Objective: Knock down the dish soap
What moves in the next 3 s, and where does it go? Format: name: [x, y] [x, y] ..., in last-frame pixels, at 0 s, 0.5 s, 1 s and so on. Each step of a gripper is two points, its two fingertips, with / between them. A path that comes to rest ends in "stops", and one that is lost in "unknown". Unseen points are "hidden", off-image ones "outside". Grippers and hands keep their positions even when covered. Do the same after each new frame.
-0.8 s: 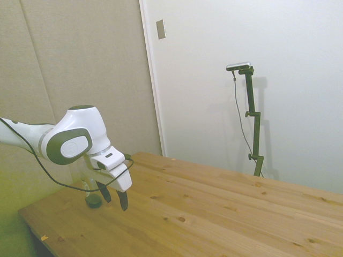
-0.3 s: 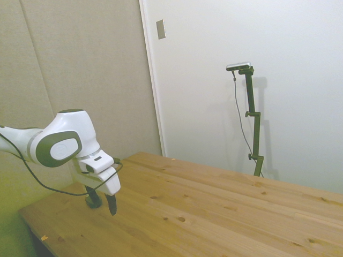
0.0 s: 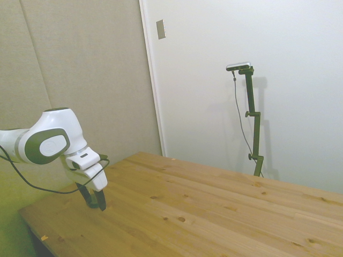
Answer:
clear dish soap bottle: [89, 182] [89, 182] [89, 182] [89, 182] [89, 182] [96, 182] [129, 183]
gripper: [103, 207]/[91, 200] [91, 199]/[81, 193] [81, 194]/[72, 188] [75, 189]/[68, 183] [73, 184]/[69, 181] [84, 172]/[84, 172] [114, 167]/[114, 167]

